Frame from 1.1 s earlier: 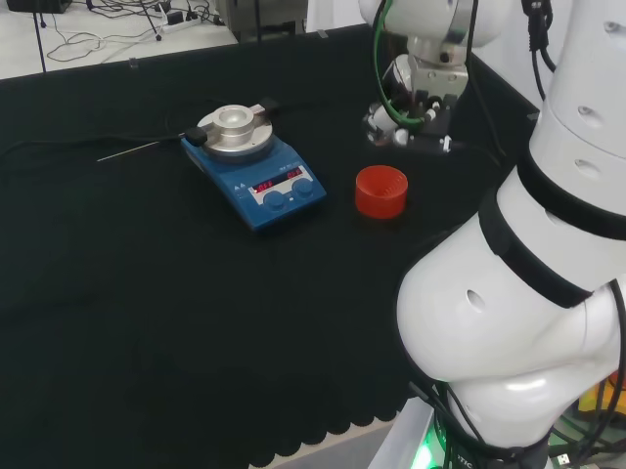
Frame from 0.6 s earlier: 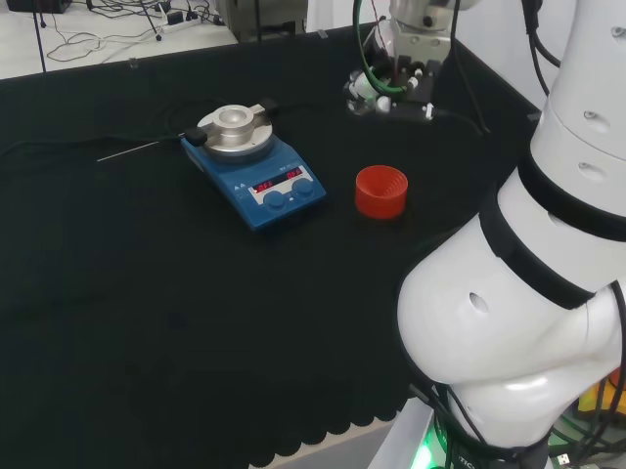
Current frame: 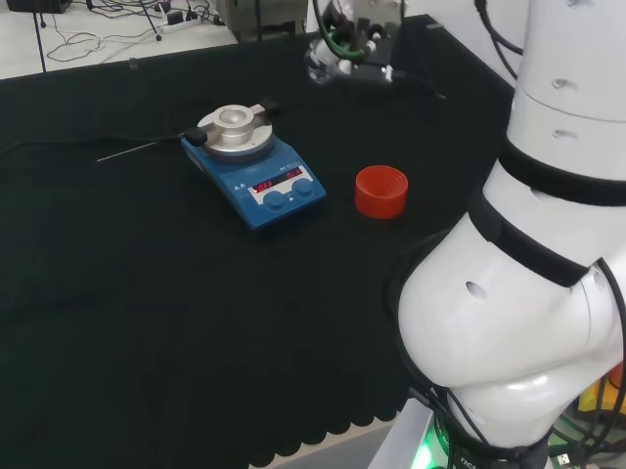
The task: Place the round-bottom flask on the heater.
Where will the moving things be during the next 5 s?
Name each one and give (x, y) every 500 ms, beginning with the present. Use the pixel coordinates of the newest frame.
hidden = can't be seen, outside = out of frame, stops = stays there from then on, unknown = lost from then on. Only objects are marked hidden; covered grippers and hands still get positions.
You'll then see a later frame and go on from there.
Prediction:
round-bottom glass flask: (319, 65) (273, 49) (245, 73) (242, 84) (241, 90) (238, 91) (238, 93) (234, 99) (232, 104) stops
robot's hand: (324, 55) (275, 39) (246, 62) (244, 74) (242, 83) (238, 83) (238, 85) (234, 89) stops

